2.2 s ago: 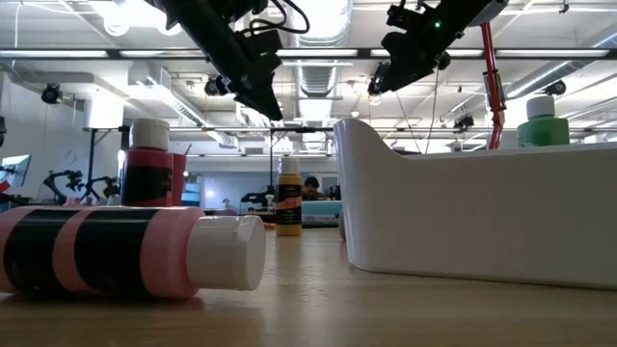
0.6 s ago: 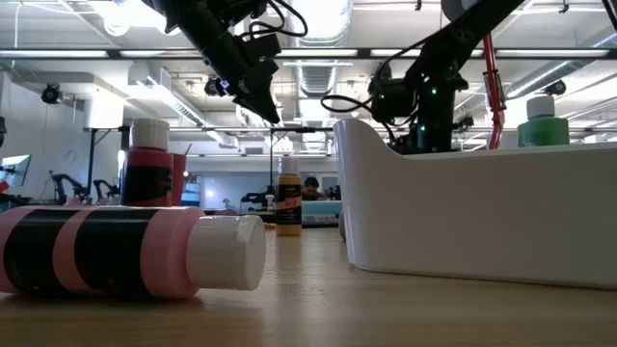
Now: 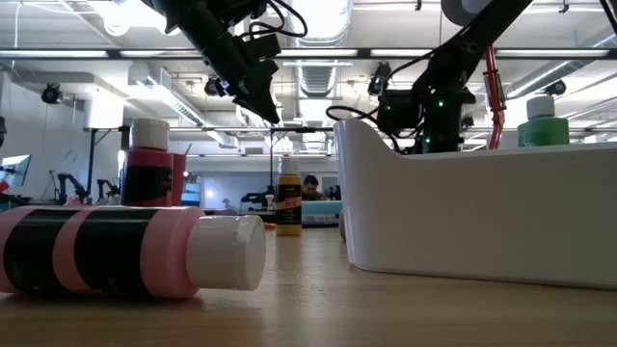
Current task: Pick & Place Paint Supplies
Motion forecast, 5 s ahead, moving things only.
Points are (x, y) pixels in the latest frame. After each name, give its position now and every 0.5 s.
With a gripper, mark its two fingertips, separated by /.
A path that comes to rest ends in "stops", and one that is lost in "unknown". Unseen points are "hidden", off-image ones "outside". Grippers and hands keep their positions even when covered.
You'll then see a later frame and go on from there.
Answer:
thin black paintbrush: hidden hidden hidden hidden hidden hidden (385, 116) (380, 107) (373, 93) (370, 89) (370, 89)
robot's left gripper: (272, 120)/(276, 121) (272, 120)/(276, 121) (272, 120)/(276, 121) (272, 120)/(276, 121) (272, 120)/(276, 121) (272, 120)/(276, 121) (299, 106)/(303, 104) (329, 70)/(331, 62) (363, 75)/(364, 62) (370, 68)/(372, 55) (371, 63)/(371, 62)
robot's right gripper: (421, 223)/(436, 223) (416, 226)/(431, 227) (421, 227)/(431, 228) (424, 229)/(429, 229) (427, 229)/(427, 229) (418, 201)/(418, 201) (382, 110)/(382, 110) (370, 61)/(370, 61) (368, 56)/(368, 56) (367, 52)/(367, 52) (366, 50)/(366, 50)

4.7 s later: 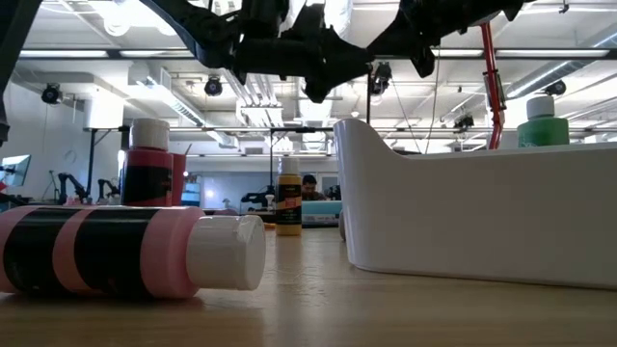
thin black paintbrush: (369, 89) (370, 89) (319, 86) (268, 84) (217, 82) (201, 96) (186, 110) (173, 125) (170, 145) (167, 164) (168, 176)
robot's left gripper: (370, 67)/(372, 56) (371, 62)/(371, 62) (360, 66)/(360, 65) (282, 57)/(282, 57) (216, 50)/(217, 50) (211, 70)/(211, 70) (183, 73)/(183, 73) (177, 107)/(177, 107) (168, 127)/(169, 127) (166, 138)/(167, 138) (164, 140)/(171, 140)
robot's right gripper: (367, 51)/(367, 51) (365, 48)/(365, 48) (378, 39)/(380, 44) (387, 63)/(395, 72) (387, 76)/(397, 85) (387, 77)/(396, 84) (388, 79)/(399, 87) stops

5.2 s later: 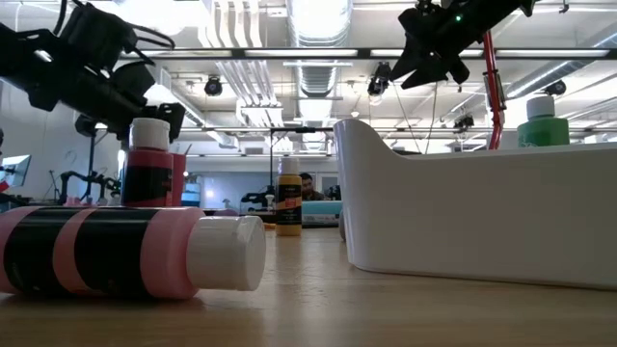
robot's left gripper: (165, 138)/(172, 138) (188, 71)/(197, 73) (200, 42)/(205, 35) (201, 52)/(205, 45) (203, 75)/(207, 72) (206, 80)/(209, 78) (213, 85)/(216, 85) (216, 93)/(220, 92) stops
robot's right gripper: (389, 80)/(400, 88) (389, 80)/(400, 87) (389, 78)/(397, 84) (391, 85)/(397, 88) (399, 98)/(406, 101) (449, 89)/(456, 94) (490, 76)/(498, 85) (534, 69)/(544, 75) (567, 50)/(575, 64) (554, 94)/(570, 101) (543, 106)/(562, 112)

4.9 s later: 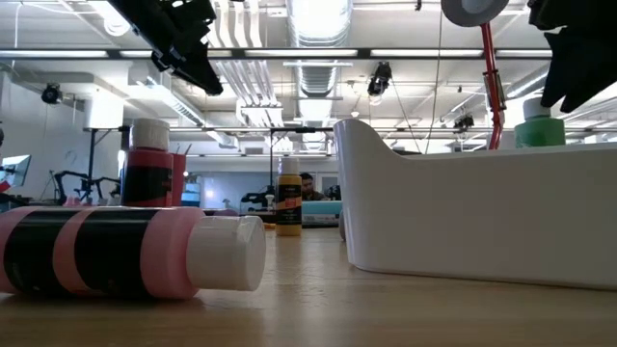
green paint bottle: (542, 172) (541, 172) (540, 172) (530, 152) (509, 102) (487, 51) (514, 19) (556, 33) (566, 80) (576, 125) (578, 144)
robot's right gripper: (545, 107)/(564, 112) (533, 113)/(554, 120) (523, 118)/(540, 122) (527, 116)/(534, 118) (510, 74)/(515, 78) outside outside outside outside (568, 21)/(549, 40) (578, 42)/(557, 59)

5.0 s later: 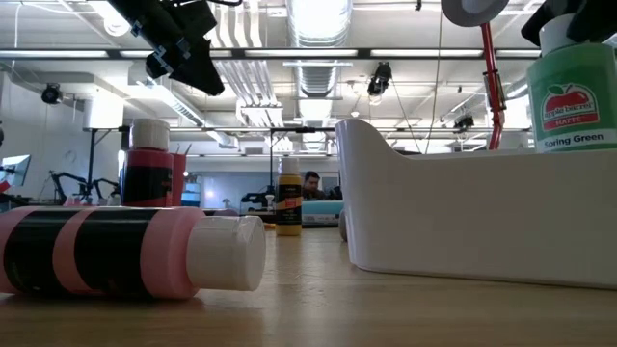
green paint bottle: (578, 144) (611, 135) stops
teal paint bottle: (335, 213) (335, 213) (335, 213) (335, 213) (335, 213) (335, 213) (335, 213) (335, 213) (336, 212) (338, 192) (341, 147)
robot's left gripper: (215, 94)/(222, 91) (215, 94)/(222, 91) (240, 69)/(245, 65) (270, 114)/(271, 116) (294, 155)/(291, 158) (307, 187)/(302, 191) (315, 199)/(309, 204) (316, 202)/(307, 212) (308, 217)/(298, 227) (309, 211)/(304, 217) (320, 155)/(320, 155)
robot's right gripper: (578, 42)/(557, 59) outside/(527, 4) outside (471, 10)/(467, 25) outside/(469, 17) (461, 1)/(466, 22) (450, 17)/(460, 36) (447, 28)/(457, 43) stops

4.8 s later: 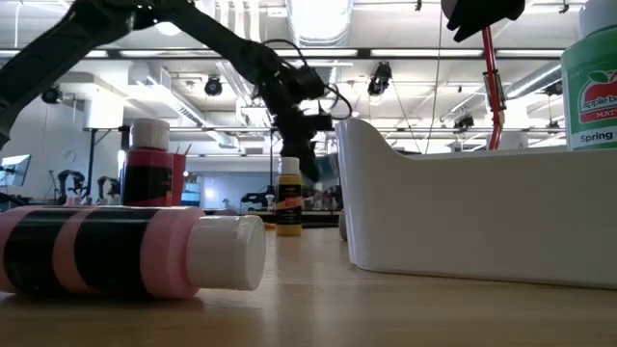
teal paint bottle: (340, 162) (341, 123) (333, 70) (351, 8) (363, 8) (372, 8) (373, 8) (373, 9) (390, 8) (411, 8) (432, 8)
robot's left gripper: (315, 173)/(314, 177) (322, 141)/(324, 136) (329, 98)/(329, 87) (355, 39)/(353, 24) (364, 32)/(364, 17) (380, 19)/(380, 3) (380, 23)/(379, 7) (380, 22)/(379, 7) (381, 20)/(380, 4) (379, 26)/(378, 4) (332, 52)/(337, 40)
robot's right gripper: (449, 30)/(455, 41) (452, 28)/(455, 39) outside outside outside outside outside outside outside outside outside

